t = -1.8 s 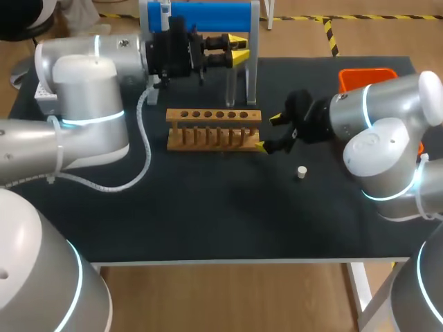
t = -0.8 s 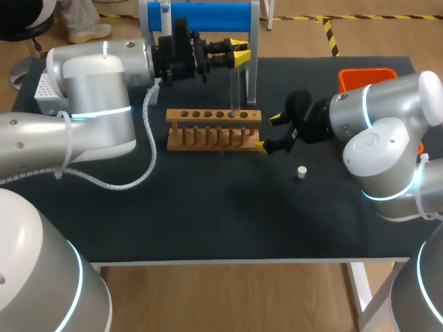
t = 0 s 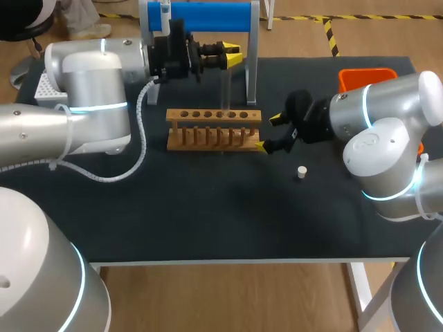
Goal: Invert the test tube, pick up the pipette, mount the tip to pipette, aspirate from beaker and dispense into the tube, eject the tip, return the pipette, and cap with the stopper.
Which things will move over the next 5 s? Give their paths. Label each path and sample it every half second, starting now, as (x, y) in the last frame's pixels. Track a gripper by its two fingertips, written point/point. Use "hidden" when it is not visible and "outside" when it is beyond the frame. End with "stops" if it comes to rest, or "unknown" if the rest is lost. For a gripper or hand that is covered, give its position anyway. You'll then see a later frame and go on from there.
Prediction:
clear glass test tube: (226, 82) (225, 84) (224, 85) (223, 84) (219, 84) (221, 85) (221, 88) (221, 92) (221, 96) (220, 99) (220, 102)
robot's left gripper: (240, 49)/(242, 54) (238, 55)/(240, 60) (238, 54)/(240, 59) (237, 54)/(239, 59) (233, 53)/(235, 58) (235, 53)/(237, 58) (235, 56)/(237, 62) (234, 61)/(236, 66) (234, 65)/(236, 71) (234, 68)/(235, 74) (232, 71)/(233, 76)

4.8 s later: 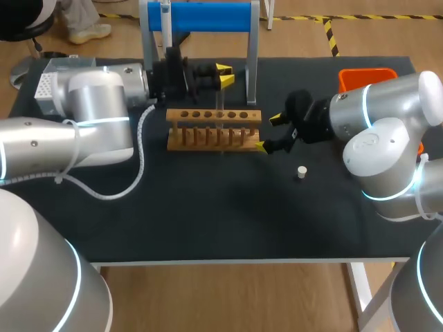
robot's left gripper: (232, 70)/(234, 76) (231, 74)/(233, 79) (231, 77)/(233, 82) (230, 67)/(236, 86) (191, 61)/(197, 83) (161, 66)/(170, 90) (152, 67)/(162, 90) (85, 81)/(106, 98) (37, 94)/(65, 106) (33, 97)/(64, 108) (33, 97)/(64, 108)

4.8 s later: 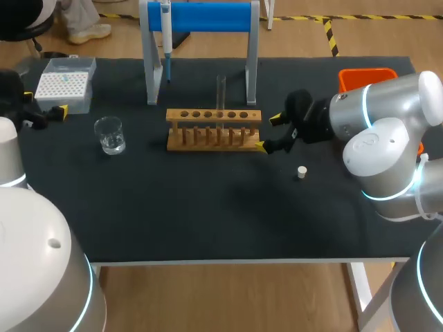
robot's left gripper: (33, 96)/(65, 107) (31, 93)/(62, 102) (36, 86)/(68, 92) (46, 77)/(76, 81) (53, 74)/(80, 77) (58, 73)/(73, 74) (56, 73)/(70, 73) (60, 73)/(68, 73) stops

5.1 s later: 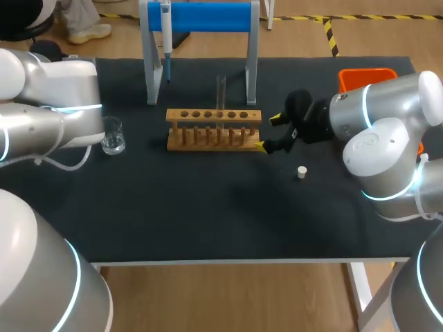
blue pipette tip: hidden hidden hidden hidden hidden hidden (91, 60) (116, 65) (164, 77) (202, 85) (205, 87)
robot's left gripper: (62, 75)/(68, 75) (64, 75)/(66, 75) (62, 69)/(64, 69) (58, 53)/(60, 54) (77, 37)/(79, 37) (104, 43)/(106, 45) (93, 46)/(94, 48) (121, 52)/(122, 53) (169, 67)/(170, 69) (208, 71)/(210, 73) (209, 72)/(210, 74)

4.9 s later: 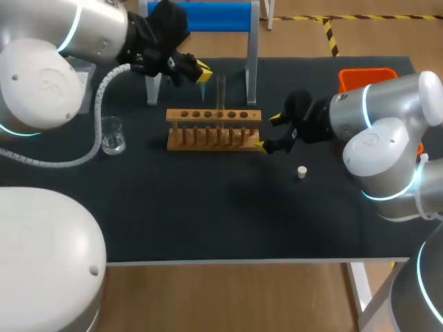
blue pipette tip: (203, 86) (216, 91) (245, 93) (248, 96) stops
robot's left gripper: (209, 72)/(210, 74) (221, 76)/(222, 78) (252, 79)/(253, 81) (256, 81)/(257, 83) stops
robot's right gripper: (255, 146)/(268, 124) (255, 146)/(268, 124) (255, 146)/(268, 124) (255, 146)/(268, 124) (255, 146)/(268, 124) (269, 142)/(281, 121) (286, 138)/(287, 111) (304, 133)/(296, 103) (280, 122)/(271, 93) (255, 108)/(246, 81) (241, 105)/(232, 76)

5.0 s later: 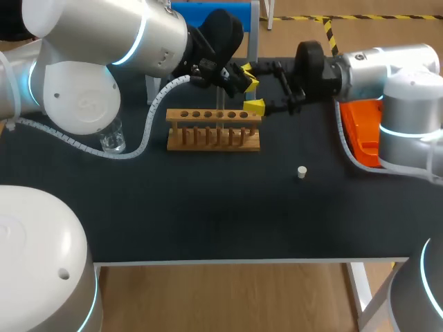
blue pipette tip: (248, 95) (248, 95) (249, 96) (250, 96) (255, 98) (282, 112) (309, 127) (312, 127) (333, 138) (339, 143) (341, 146)
robot's left gripper: (255, 81)/(256, 83) (254, 81)/(256, 83) (255, 81)/(256, 83) (255, 81)/(256, 83) (253, 79)/(258, 86) (246, 69)/(266, 96) stops
robot's right gripper: (241, 105)/(232, 76) (234, 99)/(228, 81) (234, 100)/(229, 86) (236, 101)/(232, 90) (239, 97)/(238, 95) (271, 113)/(270, 111) (299, 128)/(298, 126) (299, 128)/(298, 126) (324, 139)/(323, 137) (331, 149)/(330, 147) (331, 149)/(330, 147)

